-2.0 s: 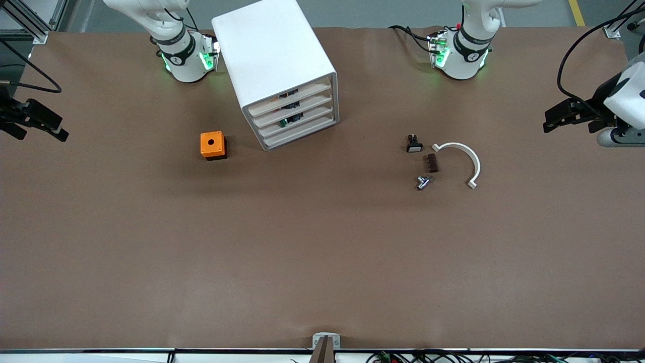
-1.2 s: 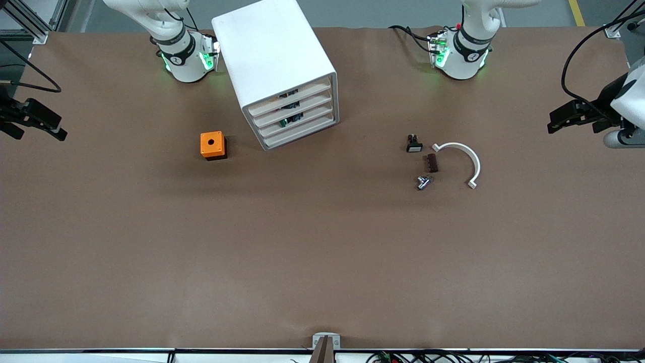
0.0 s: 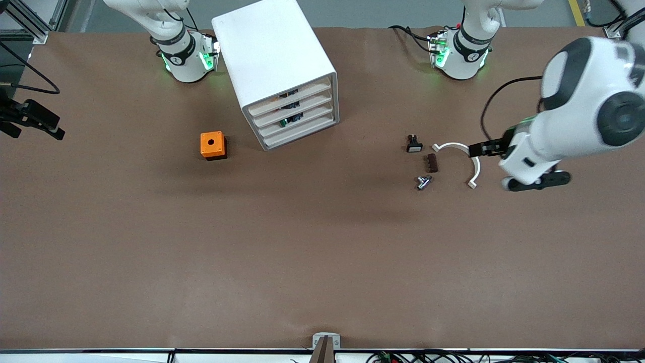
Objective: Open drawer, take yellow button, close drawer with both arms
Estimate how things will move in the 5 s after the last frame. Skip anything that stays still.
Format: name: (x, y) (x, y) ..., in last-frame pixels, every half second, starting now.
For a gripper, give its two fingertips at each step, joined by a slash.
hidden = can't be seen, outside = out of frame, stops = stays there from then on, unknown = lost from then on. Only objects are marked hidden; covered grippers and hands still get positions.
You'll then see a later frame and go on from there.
white cabinet drawer: (275, 59) (275, 59) (275, 59) (275, 59) (275, 59) (275, 59) (275, 59) (275, 59) (281, 73) (292, 95) (295, 101)
yellow push button with dark body: (285, 93) (285, 93) (285, 93) (285, 93) (285, 93) (285, 93) (285, 93) (285, 93) (288, 99) (301, 122) (303, 128)
robot's left gripper: (475, 152)/(510, 147) (412, 162)/(435, 139) (378, 165)/(387, 136) (351, 141)/(356, 116) (330, 119)/(331, 98) (320, 102)/(321, 88) (314, 85)/(314, 76) (314, 82)/(314, 78) (319, 93)/(319, 89) (334, 115)/(334, 111) (337, 123)/(338, 115)
robot's right gripper: (21, 134)/(61, 136) (36, 138)/(56, 139) (43, 139)/(53, 139) (48, 139)/(48, 139) (41, 138)/(56, 139) (24, 134)/(64, 136) (24, 135)/(65, 136) (25, 135)/(65, 136) (25, 135)/(65, 136) (40, 135)/(78, 140) (83, 134)/(116, 145)

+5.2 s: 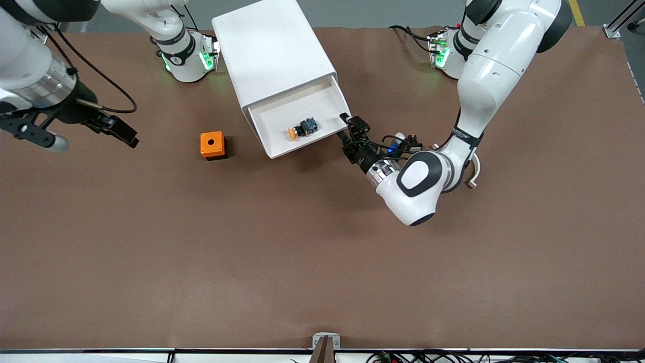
yellow push button with dark body: (303, 129) (303, 129) (303, 129) (303, 129) (303, 129) (303, 129) (302, 130) (301, 130) (287, 136) (241, 155) (195, 174)
robot's left gripper: (338, 130)/(341, 115) (347, 149)/(363, 124) (361, 160)/(385, 138) (384, 186)/(409, 166) (379, 199)/(406, 181) (372, 199)/(399, 181) (362, 191)/(389, 174) (360, 189)/(388, 173) (360, 189)/(388, 173) (353, 184)/(381, 169) (323, 170)/(352, 159)
robot's right gripper: (103, 130)/(135, 144) (162, 115)/(189, 134) (215, 104)/(241, 124) (263, 107)/(285, 129) (284, 111)/(302, 133) (295, 111)/(313, 133) (299, 113)/(314, 133) (303, 120)/(310, 129) (294, 125)/(301, 135) (248, 141)/(258, 150) (198, 162)/(209, 169)

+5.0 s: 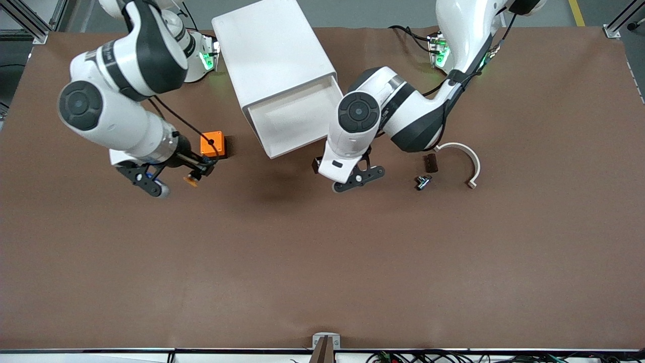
white cabinet drawer: (295, 102) (295, 102) (295, 101) (286, 85) (278, 65) (275, 59) stops
yellow push button with dark body: (197, 173) (159, 191) (143, 206) (126, 219) (121, 227) stops
robot's left gripper: (324, 170)/(353, 159) (309, 166)/(338, 157) (298, 153)/(325, 143) (290, 141)/(316, 127) (283, 124)/(310, 112) (281, 117)/(307, 105) (278, 112)/(303, 101) (278, 112)/(303, 100) (282, 126)/(308, 113) (317, 149)/(348, 145) (377, 154)/(408, 158)
robot's right gripper: (199, 161)/(210, 169) (161, 179)/(173, 184) (142, 197)/(154, 200) (121, 212)/(132, 213) (115, 222)/(127, 221) (116, 222)/(127, 221) (117, 221)/(128, 220) (112, 221)/(132, 220) (99, 220)/(126, 219) (79, 216)/(109, 213) (67, 200)/(100, 199)

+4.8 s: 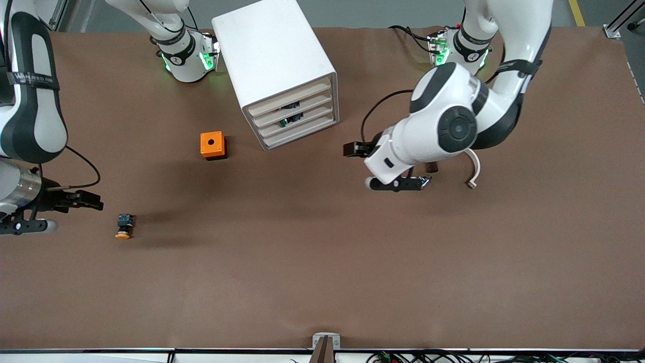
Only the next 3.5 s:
robot's left gripper: (349, 153)/(380, 154) (418, 158)/(449, 160) (466, 161)/(498, 158) (513, 147)/(547, 145) (523, 136)/(560, 135) (527, 140)/(564, 140) (533, 143)/(570, 142) (543, 138)/(583, 137)
robot's right gripper: (68, 209)/(100, 207) (66, 185)/(99, 185) (60, 150)/(96, 152) (54, 142)/(90, 144) (45, 153)/(82, 156) (44, 162)/(81, 165) stops

